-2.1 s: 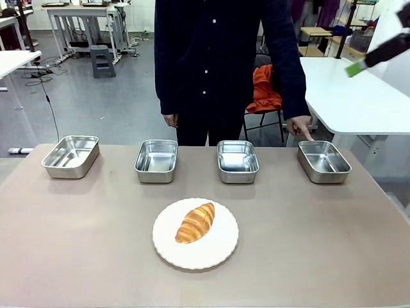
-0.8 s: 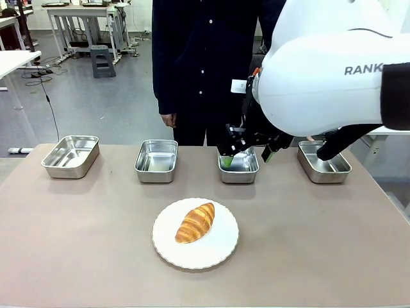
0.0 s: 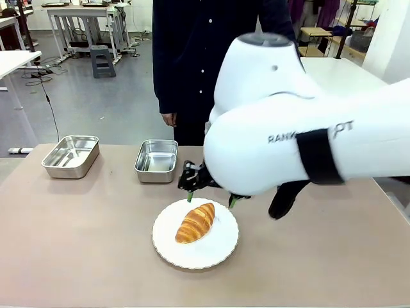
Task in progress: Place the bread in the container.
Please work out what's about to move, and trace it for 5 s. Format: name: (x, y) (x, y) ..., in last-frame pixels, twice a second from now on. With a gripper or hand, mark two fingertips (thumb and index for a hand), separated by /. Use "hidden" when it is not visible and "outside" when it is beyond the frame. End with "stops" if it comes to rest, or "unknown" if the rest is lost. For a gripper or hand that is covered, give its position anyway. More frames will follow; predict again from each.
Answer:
golden croissant: (195, 223) (195, 223) (195, 223) (195, 223) (195, 223) (195, 223) (194, 224) (207, 214) (241, 187) (275, 160) (288, 150)
robot's right gripper: (229, 206)/(191, 199) (214, 223)/(180, 208) (207, 233)/(177, 219) (208, 233)/(178, 219) (209, 229)/(182, 213) (211, 233)/(184, 218) (205, 232)/(189, 223) (205, 231)/(190, 222) (224, 185)/(207, 177) (279, 152)/(259, 151) (291, 151)/(274, 153)

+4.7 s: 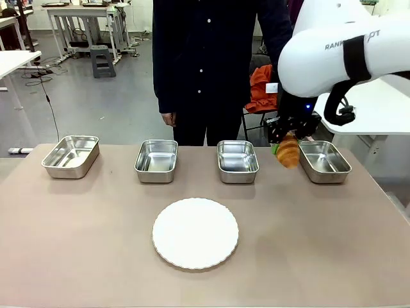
golden croissant: (288, 150) (288, 150) (307, 131) (320, 143) (327, 150) (327, 151) (323, 161) stops
human hand on the right: (295, 134)/(313, 141) (295, 134)/(313, 141) (295, 134)/(313, 141) (295, 133)/(312, 141) (295, 133)/(312, 142) (295, 133)/(312, 142) (295, 133)/(311, 141) (295, 133)/(311, 141) (258, 133)/(261, 137) (247, 123)/(249, 125) (238, 127)/(242, 128)
robot's right gripper: (291, 150)/(273, 152) (292, 149)/(274, 152) (309, 131)/(294, 131) (321, 143)/(307, 144) (329, 149)/(316, 152) (333, 146)/(315, 151) (334, 145)/(313, 150) (334, 144)/(313, 149) (335, 141)/(313, 146) (355, 136)/(329, 139) (362, 161)/(333, 164)

